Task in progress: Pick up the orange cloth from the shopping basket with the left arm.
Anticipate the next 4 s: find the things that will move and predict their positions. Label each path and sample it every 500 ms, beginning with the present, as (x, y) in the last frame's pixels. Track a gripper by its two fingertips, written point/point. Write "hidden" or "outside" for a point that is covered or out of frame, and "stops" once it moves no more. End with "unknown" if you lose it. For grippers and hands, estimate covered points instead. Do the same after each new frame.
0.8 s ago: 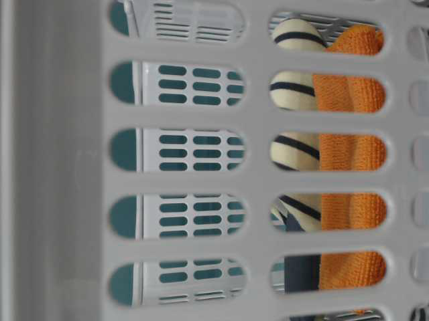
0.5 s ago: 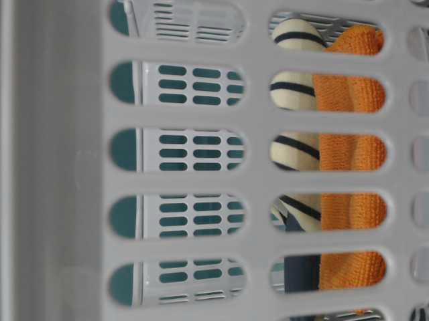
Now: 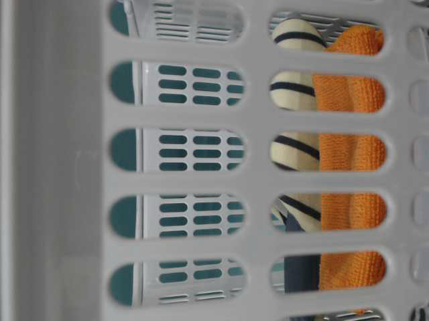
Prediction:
orange cloth: (353, 167) (353, 167) (355, 168) (358, 168) (329, 170) (249, 172) (169, 175) hidden hidden
black robot gripper: outside (200, 182)/(192, 187) (275, 175)/(268, 183) (352, 167)/(346, 179) (363, 163)/(358, 176) (273, 163)/(269, 175) (183, 163)/(180, 174) outside outside

